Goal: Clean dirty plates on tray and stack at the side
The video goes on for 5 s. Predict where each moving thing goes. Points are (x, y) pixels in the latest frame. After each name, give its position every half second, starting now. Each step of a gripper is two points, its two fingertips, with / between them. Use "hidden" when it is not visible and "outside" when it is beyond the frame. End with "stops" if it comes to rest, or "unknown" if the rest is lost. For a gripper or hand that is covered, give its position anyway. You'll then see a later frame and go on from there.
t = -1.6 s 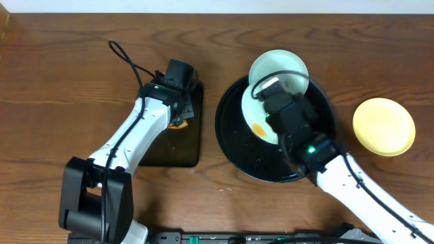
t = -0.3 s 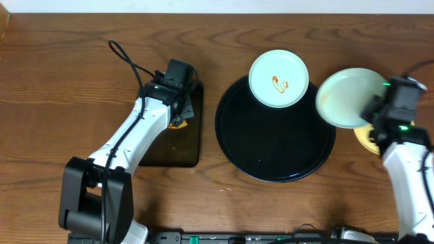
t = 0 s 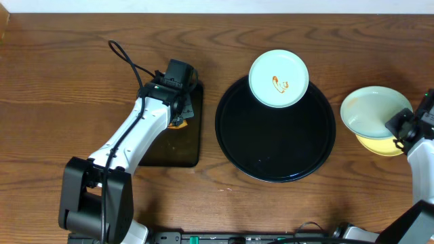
pale green plate: (376, 113) (375, 116) (375, 121) (384, 127) stops
pale green plate: (279, 79) (279, 79) (279, 79) (279, 79) (279, 79) (278, 79) (272, 98) (266, 109) (260, 109) (257, 108) (255, 111)
orange and green sponge: (178, 116) (178, 116) (178, 116) (178, 116) (178, 116) (178, 116) (178, 116) (199, 105) (235, 100) (249, 100) (246, 102)
robot's left gripper: (172, 112)/(174, 111) (172, 112)/(174, 111) (172, 112)/(173, 112) (172, 113)/(173, 113) (172, 113)/(173, 113) (172, 113)/(173, 113) (172, 113)/(173, 113) (191, 102)/(192, 102) (244, 98)/(246, 98) (247, 93)/(248, 93) (243, 97)/(244, 97)
robot's right gripper: (407, 128)/(407, 128) (398, 122)/(409, 133) (380, 121)/(380, 121) (371, 121)/(372, 122) (318, 89)/(328, 92) (293, 93)/(303, 94) (297, 98)/(298, 99) (295, 111)/(295, 111) (287, 123)/(293, 124) (288, 110)/(294, 111) (282, 116)/(285, 117)

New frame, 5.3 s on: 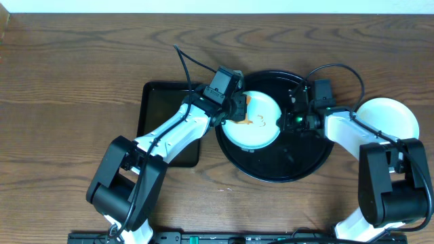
pale green plate: (252, 120) (249, 125) (248, 127) (248, 127) (248, 127) (248, 127) (247, 127) (247, 125) (247, 122) (250, 115) (267, 106)
orange and green sponge: (242, 109) (250, 117) (257, 129) (243, 122) (260, 122) (263, 124) (242, 118) (212, 116) (182, 114) (159, 113) (159, 116)
robot's left gripper: (239, 106)/(240, 106) (245, 111)/(246, 111) (255, 126)/(256, 126) (235, 117)/(236, 117) (257, 118)/(258, 118) (264, 124)/(265, 124) (237, 114)/(238, 114) (217, 124)/(218, 124) (186, 107)/(188, 107) (152, 109)/(155, 108) (154, 111)/(155, 111)
robot's right gripper: (277, 123)/(278, 124) (274, 128)/(274, 128) (274, 128)/(274, 129) (274, 128)/(274, 129) (274, 129)/(274, 129) (274, 128)/(274, 129) (274, 129)/(274, 129) (273, 129)/(273, 129) (274, 122)/(274, 122) (279, 105)/(279, 105) (305, 88)/(305, 88)

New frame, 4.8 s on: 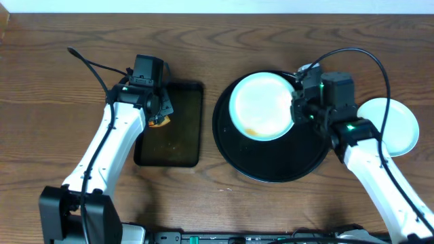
pale green plate: (263, 106) (276, 106) (283, 102) (290, 95) (294, 91) (295, 91) (295, 91) (295, 92) (302, 94) (336, 102) (371, 111)
orange and green sponge: (159, 113) (161, 122) (162, 125) (173, 120) (177, 119) (174, 124) (175, 127) (185, 125) (180, 125) stops
black rectangular water tray: (169, 124) (169, 124) (169, 124) (169, 124) (168, 125) (166, 126) (168, 127) (178, 125) (174, 125) stops
robot's left gripper: (153, 109)/(154, 109) (156, 118)/(158, 118) (158, 123)/(159, 123) (174, 116)/(176, 116) (168, 122)/(169, 122) (173, 123)/(174, 123) (171, 125)/(172, 125) (180, 123)/(183, 123) (173, 121)/(184, 120) (160, 112)/(185, 111) (157, 118)/(183, 116)
robot's right gripper: (295, 92)/(295, 92) (303, 88)/(303, 88) (303, 84)/(303, 84) (312, 78)/(312, 78) (316, 79)/(316, 79) (316, 79)/(316, 79) (316, 79)/(316, 79) (316, 80)/(316, 80) (316, 80)/(316, 80) (336, 81)/(336, 81) (400, 115)/(400, 115)

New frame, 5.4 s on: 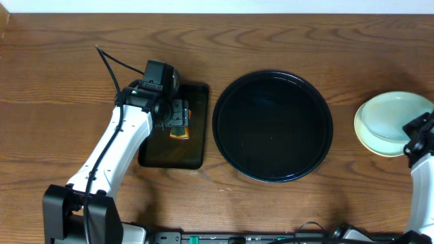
pale green plate: (398, 117) (387, 127) stops
robot's left gripper: (157, 118)/(183, 117) (157, 119)/(183, 117) (141, 131)/(168, 127) (135, 143)/(162, 138) (128, 147)/(158, 144) stops
robot's right gripper: (433, 130)/outside (393, 116)/(410, 134) (326, 123)/(357, 132) (329, 127)/(365, 133) (340, 139)/(382, 143) (336, 152)/(377, 157) (337, 150)/(379, 154) (332, 137)/(376, 133) (318, 135)/(357, 133) (315, 139)/(353, 137) (315, 139)/(353, 137)

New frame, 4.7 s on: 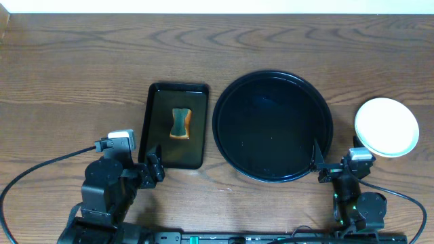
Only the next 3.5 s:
robot's left gripper: (128, 148)/(158, 145) (128, 148)/(158, 146) (121, 157)/(149, 150) (116, 137)/(143, 132) (119, 141)/(147, 137) stops

